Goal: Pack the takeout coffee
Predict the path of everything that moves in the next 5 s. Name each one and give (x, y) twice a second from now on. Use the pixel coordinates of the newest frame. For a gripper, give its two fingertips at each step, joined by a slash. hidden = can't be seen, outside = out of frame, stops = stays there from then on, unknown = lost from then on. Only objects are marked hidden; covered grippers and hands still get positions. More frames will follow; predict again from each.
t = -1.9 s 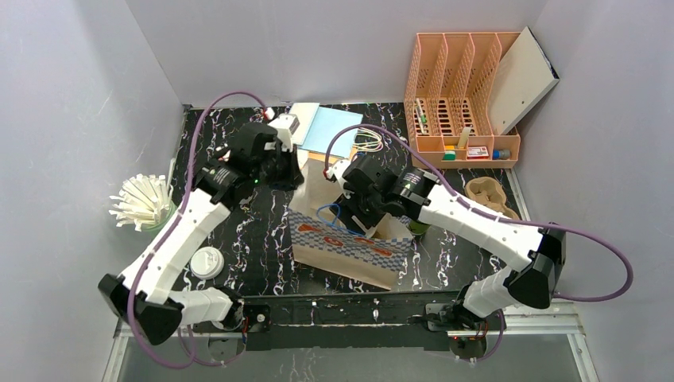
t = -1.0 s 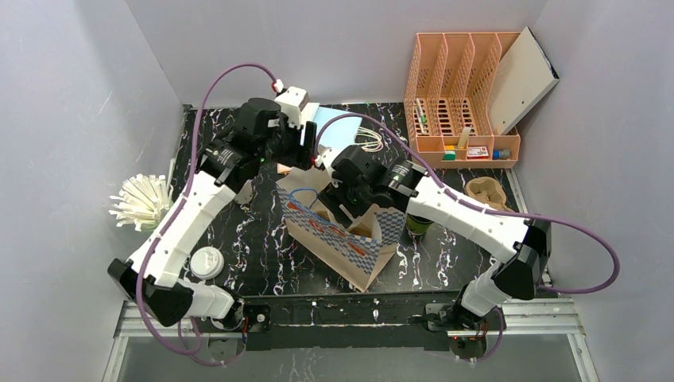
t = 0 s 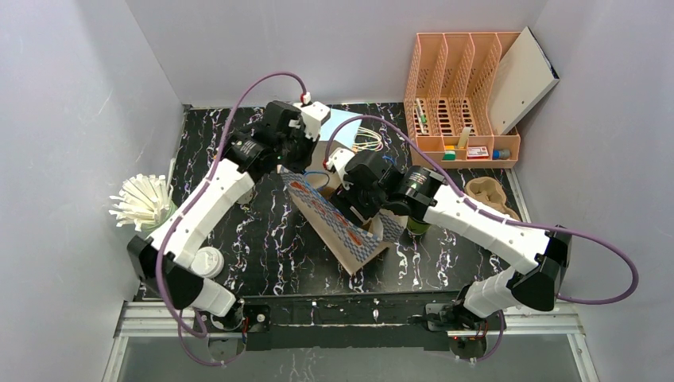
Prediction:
checkered paper bag: (345, 211) (350, 201) (353, 194) (353, 193) (354, 193) (356, 195) (356, 198) (355, 201) (353, 201) stops
brown pulp cup carrier: (352, 213) (353, 206) (354, 201) (354, 199) (354, 200) (355, 201) (355, 203) (355, 204) (355, 204) (353, 204) hidden
robot's left gripper: (309, 161)/(311, 162) (316, 152)/(317, 153) (321, 152)/(322, 153) (322, 154)/(323, 155) (323, 157)/(324, 158) (324, 164)/(325, 165) (323, 169)/(324, 170) (322, 170)/(323, 171) stops
robot's right gripper: (347, 217)/(365, 196) (349, 216)/(368, 196) (357, 203)/(378, 185) (361, 211)/(382, 192) (363, 214)/(383, 196) (362, 217)/(381, 198) (363, 223)/(381, 204) (365, 227)/(383, 209) (365, 225)/(384, 208) (356, 220)/(374, 204) (355, 225)/(373, 209)

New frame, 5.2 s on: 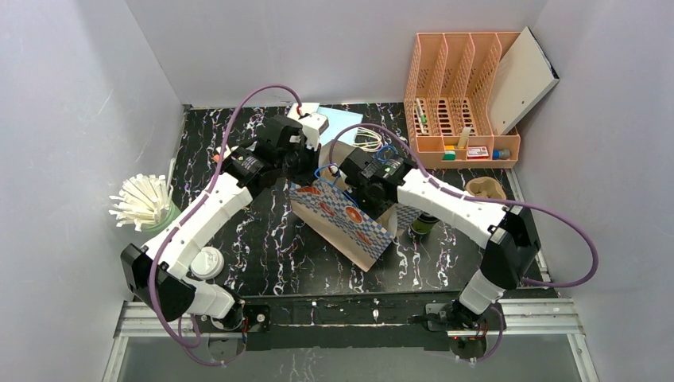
checkered paper bag: (351, 207) (353, 211) (355, 209) (355, 209) (355, 209) (355, 209) (355, 209) (355, 209) (354, 206) (351, 198) (348, 186)
coffee cup with white lid: hidden hidden hidden hidden hidden (372, 229) (372, 229) (372, 229) hidden hidden (352, 214)
robot's left gripper: (319, 175)/(320, 176) (310, 169)/(313, 170) (314, 161)/(315, 161) (315, 161)/(317, 162) (315, 163)/(317, 163) (315, 163)/(316, 163) (314, 163)/(315, 163) (311, 161)/(313, 161) (310, 163)/(311, 163) (309, 157)/(311, 157) (309, 133)/(311, 134)
robot's right gripper: (357, 230)/(375, 215) (364, 236)/(383, 222) (364, 238)/(383, 223) (363, 238)/(382, 223) (364, 238)/(382, 223) (359, 233)/(383, 215) (344, 202)/(370, 185) (368, 149)/(401, 134) (361, 160)/(391, 145) (367, 152)/(368, 152) (370, 152)/(370, 152)

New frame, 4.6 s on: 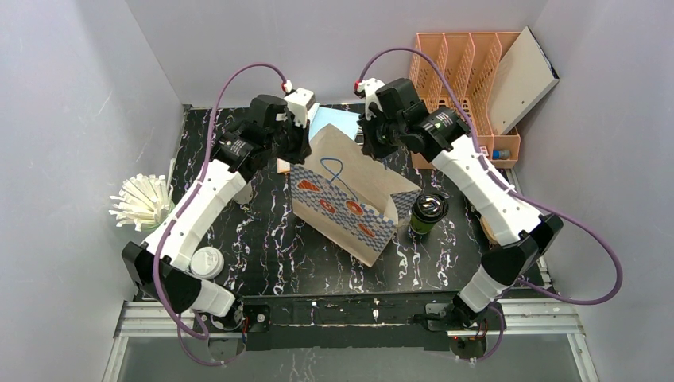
checkered paper bag: (351, 196) (347, 183) (349, 177) (344, 187) (339, 201) (338, 203) (338, 203) (338, 203) (353, 197) (346, 189) (342, 188)
coffee cup with white lid: hidden (352, 214) (348, 203) (354, 218) hidden hidden hidden hidden hidden (358, 182) (352, 181)
robot's left gripper: (310, 150)/(311, 151) (307, 128)/(308, 129) (309, 120)/(310, 121) (307, 145)/(309, 146) (285, 174)/(301, 178) (290, 148)/(321, 160) (302, 141)/(326, 162) (312, 146)/(325, 157) (315, 166)/(316, 167) (324, 184)/(326, 184) (301, 147)/(329, 151)
robot's right gripper: (364, 151)/(364, 151) (373, 154)/(373, 154) (371, 164)/(371, 164) (368, 146)/(368, 146) (345, 137)/(368, 129) (377, 148)/(411, 149) (378, 174)/(410, 178) (394, 175)/(395, 175) (388, 157)/(388, 157) (357, 124)/(362, 123) (350, 114)/(379, 109)

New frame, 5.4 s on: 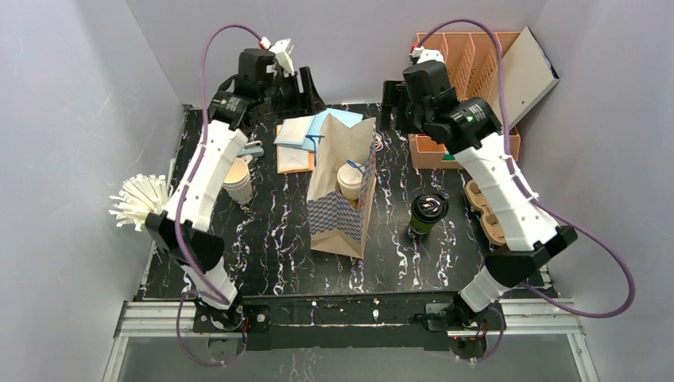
checkered paper bag: (342, 188) (342, 188) (342, 188) (342, 188) (342, 188) (342, 188) (342, 188) (342, 188) (339, 190) (323, 201) (322, 202)
green coffee cup with black lid: (428, 213) (428, 213) (428, 213) (428, 213) (428, 213) (427, 208) (424, 175) (421, 135) (408, 113) (394, 110) (385, 97)
coffee cup with white lid: (352, 181) (352, 181) (352, 181) (352, 181) (352, 181) (352, 181) (352, 181) (352, 182) (351, 185) (326, 193) (325, 193)
brown pulp cup carrier: (348, 201) (348, 201) (348, 201) (348, 201) (348, 201) (348, 201) (348, 201) (347, 201) (347, 203) (328, 211) (326, 212)
robot's left gripper: (307, 109)/(326, 107) (313, 111)/(338, 111) (307, 116)/(332, 115) (307, 117)/(330, 115) (308, 118)/(330, 116) (308, 118)/(330, 116) (309, 106)/(333, 105) (318, 119)/(338, 120) (321, 132)/(323, 132) (296, 147)/(314, 143) (299, 107)/(327, 118)
robot's right gripper: (383, 119)/(416, 121) (410, 182)/(443, 190) (412, 198)/(443, 206) (413, 199)/(441, 207) (416, 205)/(444, 211) (417, 205)/(442, 211) (419, 165)/(446, 169) (422, 134)/(449, 135) (413, 114)/(439, 113) (401, 111)/(425, 109) (393, 99)/(416, 97)

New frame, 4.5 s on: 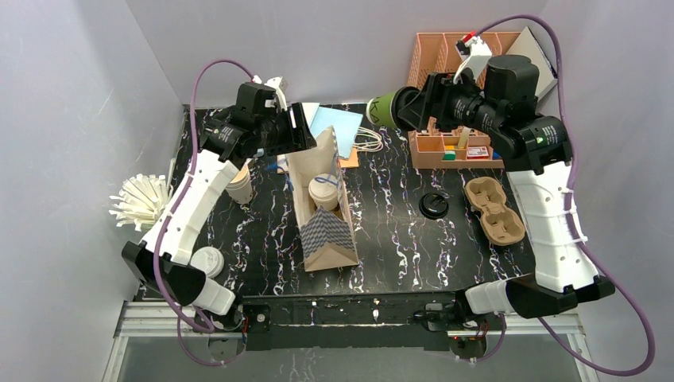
checkered paper bag: (322, 202) (322, 202) (322, 202) (322, 202) (326, 205) (332, 212) (332, 211) (332, 211) (333, 210) (335, 206) (337, 203)
green coffee cup with black lid: (393, 110) (384, 96) (385, 93) (382, 97) (371, 104) (341, 123) (342, 148) (339, 178) (329, 195) (333, 196) (338, 197)
robot's left gripper: (294, 147)/(315, 143) (301, 108)/(328, 120) (315, 129)/(328, 144) (312, 143)/(314, 144) (317, 156)/(318, 156) (301, 161)/(302, 161) (292, 162)/(304, 158) (284, 160)/(304, 158) (296, 159)/(308, 160) (301, 157)/(302, 158) (306, 152)/(307, 152)
robot's right gripper: (401, 111)/(424, 109) (393, 98)/(416, 96) (395, 95)/(417, 93) (393, 99)/(415, 96) (385, 101)/(406, 98) (347, 127)/(366, 117) (358, 152)/(375, 137) (347, 182)/(366, 166) (325, 206)/(344, 184) (332, 214)/(348, 190) (333, 211)/(350, 189)

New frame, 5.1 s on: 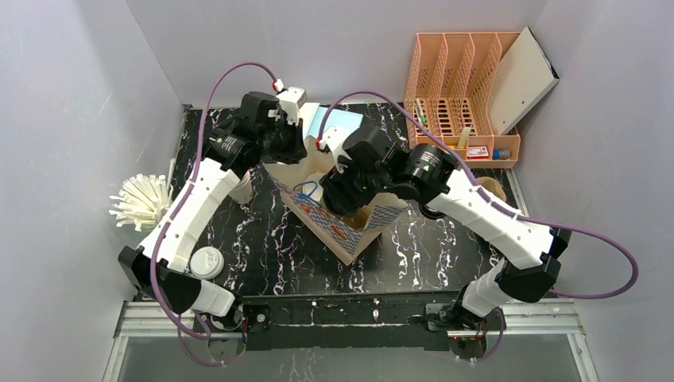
checkered paper bag: (338, 202) (338, 200) (339, 198) (342, 197) (345, 196) (351, 191) (357, 185) (360, 184) (363, 183) (367, 181) (372, 179)
coffee cup with white lid: (319, 191) (321, 191) (323, 191) (327, 191) (331, 190) (331, 187) (332, 180) (333, 177) (334, 177) (339, 179) (343, 183)
brown pulp cup carrier: (338, 208) (338, 207) (339, 205) (342, 204) (345, 203) (346, 199) (348, 193) (349, 190) (351, 189) (356, 188) (361, 188)
robot's left gripper: (306, 153)/(307, 153) (309, 154)/(311, 154) (309, 155)/(310, 155) (313, 147)/(314, 148) (317, 154)/(318, 155) (319, 151)/(320, 152) (325, 137)/(326, 137) (330, 142)/(331, 142) (329, 141)/(330, 142) (328, 144)/(329, 145) (327, 150)/(328, 151)
robot's right gripper: (336, 206)/(353, 185) (342, 206)/(360, 186) (361, 221)/(378, 201) (361, 232)/(377, 211) (365, 229)/(383, 210) (369, 226)/(387, 207) (370, 223)/(387, 203) (371, 219)/(388, 198) (376, 212)/(393, 192) (384, 202)/(403, 183) (384, 196)/(403, 179)

